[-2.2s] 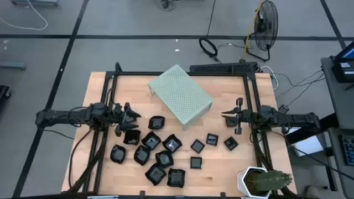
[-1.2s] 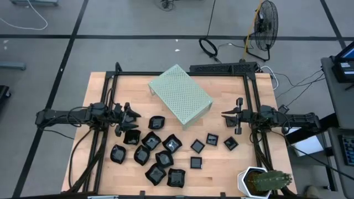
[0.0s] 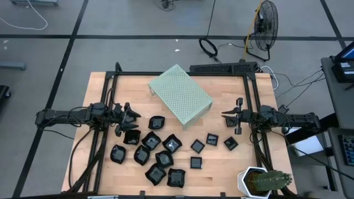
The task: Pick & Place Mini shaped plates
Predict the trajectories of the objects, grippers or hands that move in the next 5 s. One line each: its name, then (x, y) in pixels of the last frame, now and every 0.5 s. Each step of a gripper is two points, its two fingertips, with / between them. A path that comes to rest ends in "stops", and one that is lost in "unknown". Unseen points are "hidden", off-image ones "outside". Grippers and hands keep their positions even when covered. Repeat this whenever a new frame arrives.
robot's right gripper: (223, 114)/(223, 113) (223, 114)/(223, 113) (223, 114)/(223, 113) (223, 114)/(223, 113) (223, 115)/(223, 113) (224, 113)/(223, 112) (228, 112)/(232, 109) (235, 117)/(240, 115) (234, 120)/(238, 119) (234, 120)/(236, 119) (232, 113)/(232, 113)

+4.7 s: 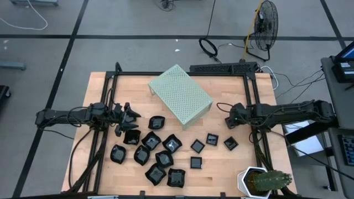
small black square plate: (231, 122) (226, 112) (216, 92) (197, 83) (189, 85) (188, 88) stops
robot's right gripper: (234, 119)/(235, 119) (230, 107)/(230, 107) (222, 85)/(222, 85) (199, 77)/(199, 77) (191, 80)/(191, 80) (191, 83)/(192, 81) (194, 94)/(194, 90) (224, 123)/(226, 119) (235, 133)/(237, 130) (234, 137)/(236, 134) (233, 137)/(235, 135)

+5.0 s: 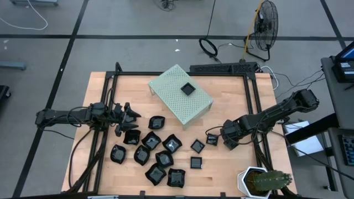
small black square plate: (231, 143) (231, 143) (229, 143) (228, 143) (216, 143) (202, 133) (191, 106) (188, 86) (188, 87) stops
robot's right gripper: (233, 137)/(235, 135) (233, 138)/(235, 135) (234, 137)/(234, 136) (230, 136)/(230, 136) (217, 138)/(217, 137) (202, 129)/(202, 129) (192, 98)/(192, 98) (189, 79)/(189, 79) (190, 80)/(190, 80) (190, 79)/(191, 77) (189, 94)/(190, 91)

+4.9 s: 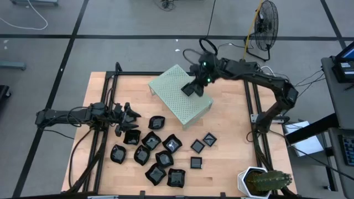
small black square plate: (210, 139) (210, 139) (210, 139) (210, 139) (210, 139) (211, 139) (209, 138) (202, 130) (194, 109) (187, 88) (188, 85)
robot's right gripper: (188, 88)/(190, 84) (205, 121)/(206, 116) (212, 132)/(214, 128) (212, 134)/(213, 131) (211, 136)/(213, 133) (212, 135)/(212, 135) (211, 133)/(211, 133) (203, 125)/(203, 125) (197, 101)/(197, 101) (189, 82)/(189, 82) (191, 81)/(191, 81)

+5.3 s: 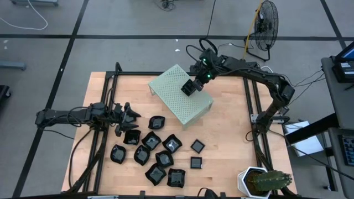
robot's right gripper: (192, 82)/(192, 82) (191, 83)/(191, 82) (185, 92)/(186, 89) (194, 125)/(195, 120) (201, 136)/(202, 131) (200, 141)/(202, 137) (200, 143)/(202, 139) (201, 142)/(201, 141) (200, 143)/(200, 143) (199, 137)/(200, 137) (200, 136)/(200, 136)

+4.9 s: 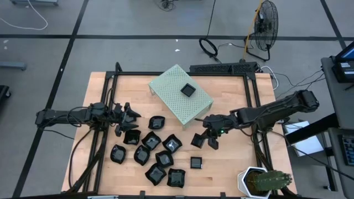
small black square plate: (198, 140) (197, 138) (196, 134) (194, 131) (190, 122) (186, 98) (186, 86) (188, 87) (189, 87) stops
robot's right gripper: (200, 136)/(200, 136) (200, 134)/(200, 134) (198, 128)/(198, 128) (198, 126)/(198, 126) (192, 118)/(192, 118) (189, 94)/(189, 94) (190, 82)/(190, 82) (192, 84)/(192, 84) (193, 83)/(193, 83) (192, 84)/(193, 83) (190, 94)/(190, 92)

